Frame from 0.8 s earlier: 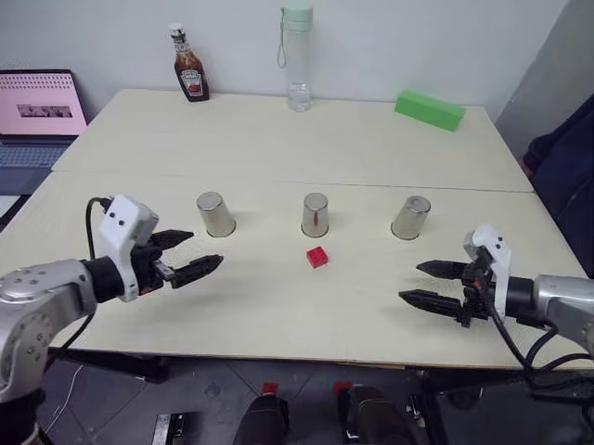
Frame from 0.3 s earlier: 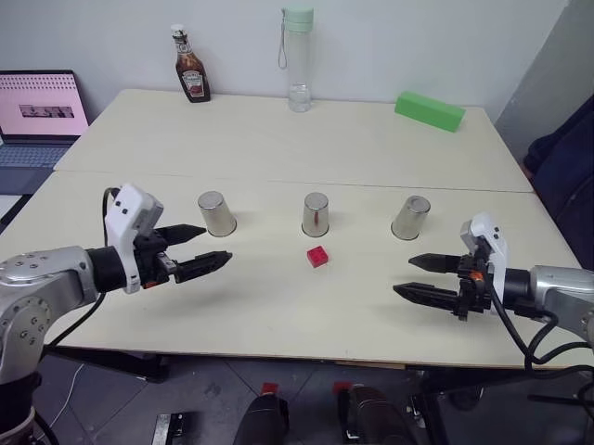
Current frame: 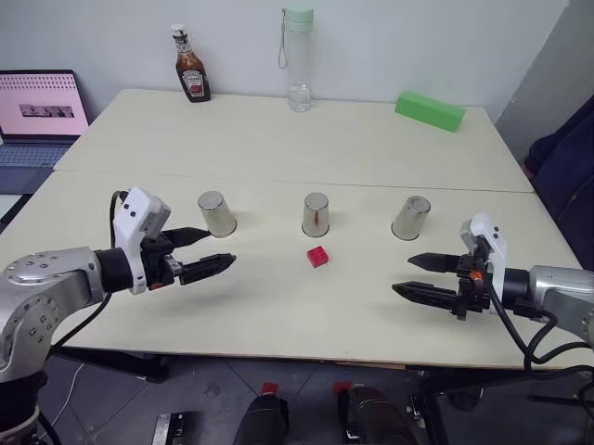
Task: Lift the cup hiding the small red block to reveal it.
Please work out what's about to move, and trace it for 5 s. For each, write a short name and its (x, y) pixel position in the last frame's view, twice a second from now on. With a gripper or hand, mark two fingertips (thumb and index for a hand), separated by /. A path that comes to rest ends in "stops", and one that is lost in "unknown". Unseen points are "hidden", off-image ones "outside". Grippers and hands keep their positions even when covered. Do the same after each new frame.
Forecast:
steel cup: (316, 215) (316, 215) (316, 215) (314, 213) (318, 218) (321, 221) (296, 207) (252, 202) (226, 212) stops
steel cup: (217, 214) (217, 214) (217, 214) (217, 214) (217, 214) (217, 214) (259, 220) (303, 223) (308, 220) stops
left gripper: (212, 233)/(237, 257) (212, 231)/(237, 255) (213, 230)/(237, 254) (212, 236)/(236, 260) (209, 235)/(233, 261) (206, 231)/(231, 257) (203, 230)/(229, 255) (200, 230)/(226, 255) (184, 231)/(212, 255) (161, 234)/(191, 258) (160, 233)/(190, 258)
right gripper: (407, 260)/(392, 286) (409, 258)/(392, 283) (408, 251)/(389, 276) (407, 246)/(388, 271) (405, 246)/(387, 271) (404, 247)/(386, 273) (403, 247)/(386, 273) (403, 247)/(385, 273) (403, 246)/(386, 272) (401, 244)/(385, 272) (398, 241)/(382, 269)
hand on the left: outside outside (483, 165)/(465, 170) (390, 198)/(365, 201) (333, 226)/(302, 229) (335, 232)/(305, 231) (309, 222)/(281, 216) (264, 220)/(234, 202) (322, 201)/(292, 182) (491, 181)/(474, 177) (560, 225)/(552, 216)
hand on the right: outside outside outside outside outside (304, 111)/(289, 104) (297, 162)/(284, 156) (293, 212)/(283, 208) (363, 136)/(352, 153) (460, 26)/(450, 70) outside

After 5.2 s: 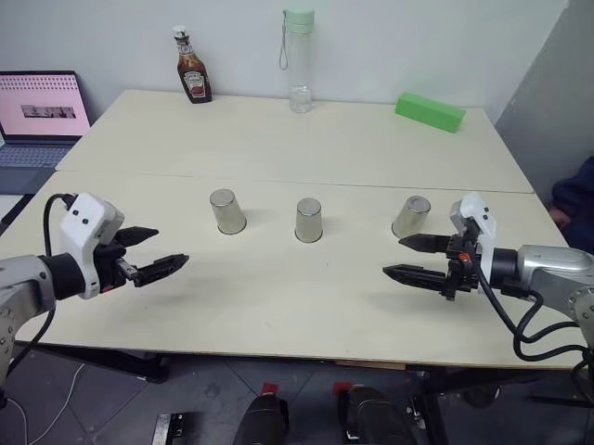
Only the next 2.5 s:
steel cup: (227, 211) (233, 210) (233, 210) (222, 207) (166, 204) (162, 217)
left gripper: (159, 231)/(189, 257) (197, 219)/(231, 234) (220, 206)/(250, 213) (209, 203)/(237, 207) (151, 200)/(181, 205) (126, 220)/(161, 234)
right gripper: (398, 241)/(382, 269) (382, 240)/(366, 274) (379, 229)/(360, 265) (377, 227)/(357, 263) stops
hand on the left: (561, 227)/(551, 215) (555, 215)/(543, 199) (561, 224)/(548, 207) (563, 224)/(551, 210) (562, 224)/(550, 210) (554, 220)/(542, 204)

